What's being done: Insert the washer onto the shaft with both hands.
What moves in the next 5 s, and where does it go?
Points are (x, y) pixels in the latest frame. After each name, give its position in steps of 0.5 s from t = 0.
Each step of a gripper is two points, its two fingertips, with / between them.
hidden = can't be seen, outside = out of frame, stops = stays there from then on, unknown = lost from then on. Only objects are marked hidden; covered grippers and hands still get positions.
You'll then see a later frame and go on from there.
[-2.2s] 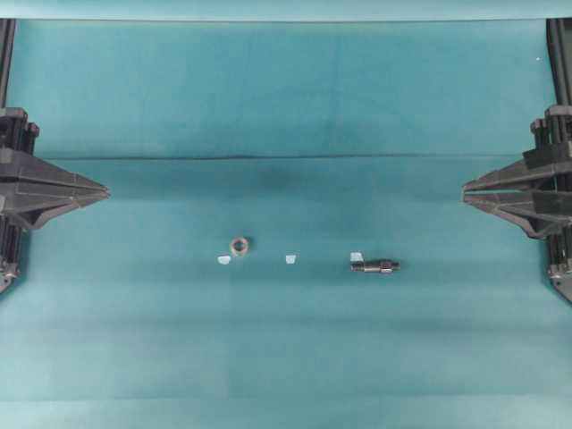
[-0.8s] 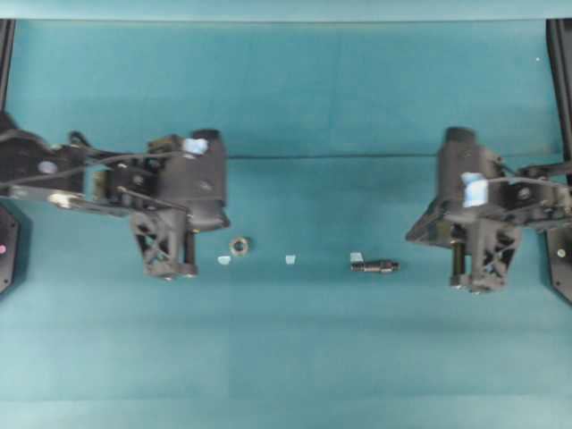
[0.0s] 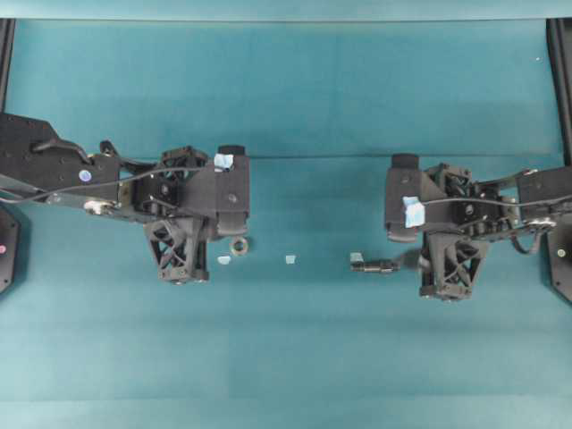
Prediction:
robot's left gripper: (231, 225)/(231, 236) (235, 213)/(235, 258) (244, 221)/(244, 264) (246, 224)/(247, 266) (246, 223)/(246, 266) (244, 224)/(245, 266) (241, 224)/(241, 267) (241, 224)/(241, 267) (240, 224)/(241, 267) (240, 226)/(240, 264) (240, 236)/(239, 256)
robot's right gripper: (397, 259)/(397, 239) (391, 274)/(391, 223) (387, 281)/(386, 230) (381, 284)/(380, 234) (381, 289)/(379, 240) (384, 289)/(382, 241) (388, 288)/(386, 240) (387, 288)/(386, 239) (386, 288)/(384, 240) (386, 281)/(385, 248) (384, 268)/(384, 263)

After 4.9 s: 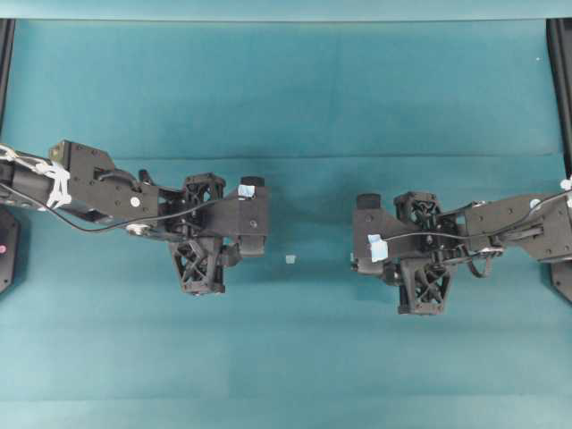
metal ring washer: (239, 246) (239, 246) (242, 241) (258, 236) (266, 237) (268, 241) (288, 259) (301, 267) (308, 270) (313, 272) (321, 274)
dark threaded metal shaft: (374, 266) (374, 266) (366, 263) (357, 258) (352, 257) (353, 266) (347, 279) (337, 278) (326, 275) stops
robot's left gripper: (239, 236)/(239, 256) (240, 236)/(239, 255) (244, 228)/(244, 249) (259, 224)/(260, 245) (266, 225)/(267, 247) (267, 228)/(268, 250) (285, 252)/(286, 273) (300, 254)/(301, 275) (306, 258)/(307, 279) (312, 262)/(313, 283) (322, 264)/(323, 285)
robot's right gripper: (384, 268)/(384, 263) (384, 268)/(384, 263) (370, 267)/(371, 262) (364, 263)/(364, 257) (357, 261)/(357, 256) (359, 269)/(359, 263) (353, 283)/(352, 278) (343, 281)/(343, 276) (333, 279)/(333, 274) (329, 280)/(329, 275) (327, 280)/(327, 274)

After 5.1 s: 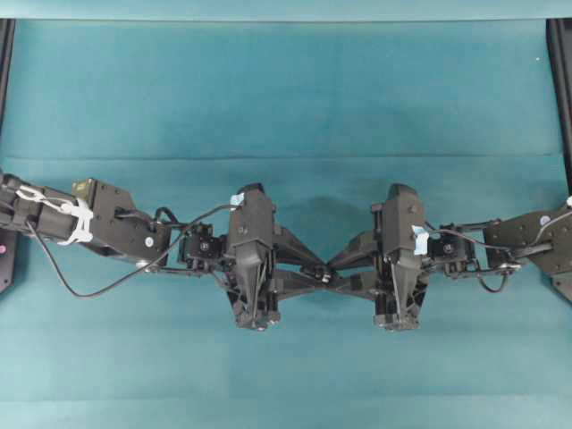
robot's left gripper: (322, 264)/(323, 285) (321, 264)/(323, 285) (314, 242)/(319, 294) (283, 244)/(287, 298) (232, 238)/(231, 294) (223, 236)/(221, 293) stops

